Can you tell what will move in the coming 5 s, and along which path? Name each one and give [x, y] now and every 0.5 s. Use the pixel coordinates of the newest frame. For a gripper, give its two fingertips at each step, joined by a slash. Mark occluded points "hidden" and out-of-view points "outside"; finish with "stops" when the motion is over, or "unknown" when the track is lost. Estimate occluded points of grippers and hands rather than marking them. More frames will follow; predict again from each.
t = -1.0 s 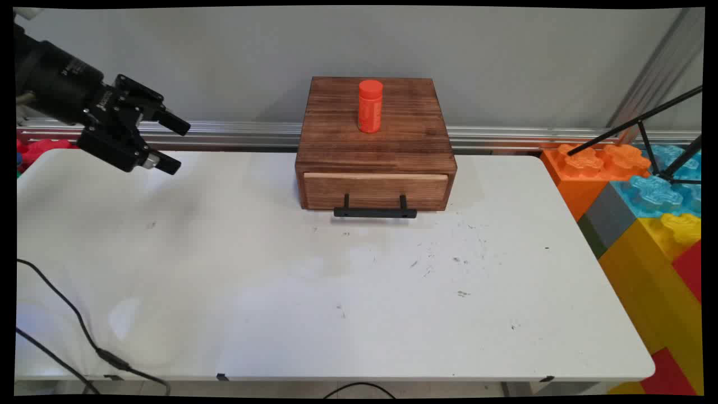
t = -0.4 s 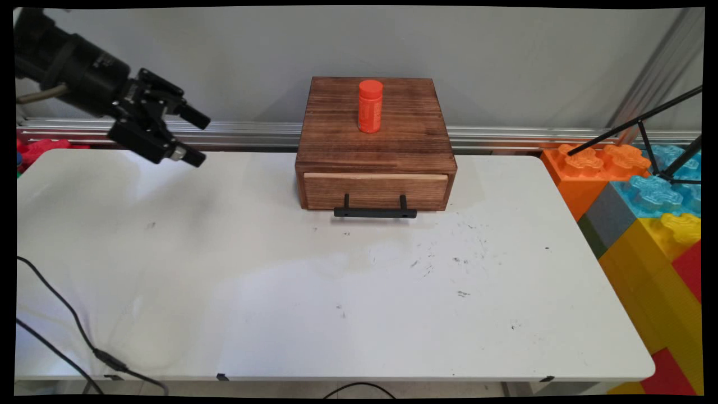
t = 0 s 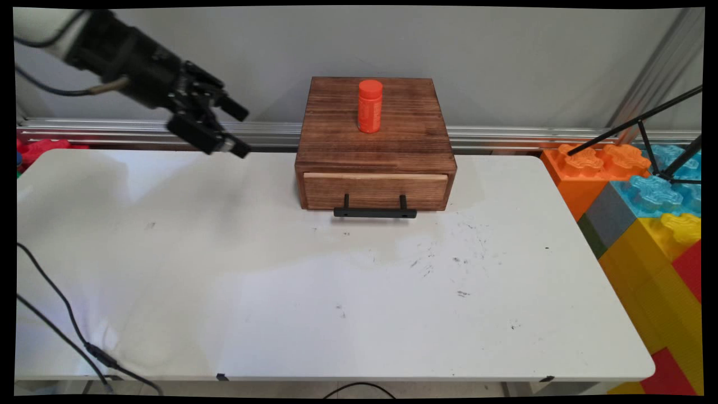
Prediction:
wooden drawer with black handle: [375, 150] [375, 150] [375, 150] [375, 150] [375, 150] [375, 151] [375, 153] [375, 155] [376, 160] [376, 171] [377, 181]
black robot gripper: [245, 116]/[246, 151] [302, 131]/[305, 169] [337, 154]/[337, 193] [358, 176]/[356, 215] [371, 193]/[369, 231] [380, 206]/[381, 241] [381, 211]/[383, 248] [381, 216]/[384, 255] [381, 224]/[384, 266] [379, 237]/[382, 283] [378, 252]/[381, 300]

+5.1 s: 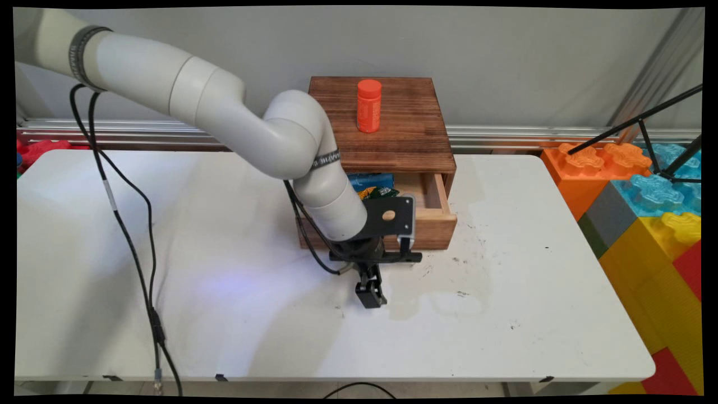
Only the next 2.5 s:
wooden drawer with black handle: [377, 183] [378, 193] [379, 204] [380, 215] [381, 228] [381, 239]
small blue box: [366, 178] [366, 188] [366, 199] [366, 210] [366, 222] [367, 231]
green and yellow snack packet: [370, 198] [371, 208] [371, 220] [371, 232] [371, 245] [371, 256]
black robot gripper: [378, 254]/[381, 302] [379, 267]/[384, 319] [377, 283]/[381, 337] [375, 298]/[378, 355] [372, 316]/[375, 376] [369, 331]/[372, 394]

